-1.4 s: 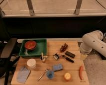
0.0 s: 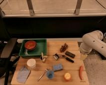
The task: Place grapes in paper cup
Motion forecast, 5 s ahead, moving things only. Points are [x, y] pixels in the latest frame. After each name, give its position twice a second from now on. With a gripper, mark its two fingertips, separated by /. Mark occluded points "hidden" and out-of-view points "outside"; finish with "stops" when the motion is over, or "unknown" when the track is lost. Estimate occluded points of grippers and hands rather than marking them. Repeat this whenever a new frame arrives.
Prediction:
bunch of purple grapes: [64, 48] [64, 48] [64, 48] [64, 48] [64, 48] [64, 48] [64, 48] [64, 49] [64, 50] [62, 47] [54, 45]
black rectangular eraser: [70, 54] [70, 54] [70, 54] [70, 54] [70, 54] [70, 54] [70, 54] [71, 55] [71, 54] [72, 55] [72, 56]
robot's right gripper: [81, 60]/[79, 51] [81, 60]/[79, 51] [79, 58]/[75, 49] [70, 53]/[65, 46] [63, 52]/[60, 45] [63, 52]/[60, 45] [63, 50]/[60, 43] [65, 53]/[62, 47] [64, 52]/[63, 50] [62, 48]/[62, 48] [54, 45]/[54, 44]

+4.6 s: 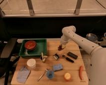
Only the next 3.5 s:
bunch of purple grapes: [62, 47] [52, 45] [40, 47] [35, 47] [34, 48] [32, 51] [30, 56] [29, 59]
robot's right gripper: [61, 47]/[61, 47] [52, 44]/[52, 44] [41, 45]/[40, 44] [35, 47]/[35, 46] [35, 47]/[35, 47] [33, 50]/[33, 50] [31, 55]/[30, 54] [33, 60]/[25, 56]

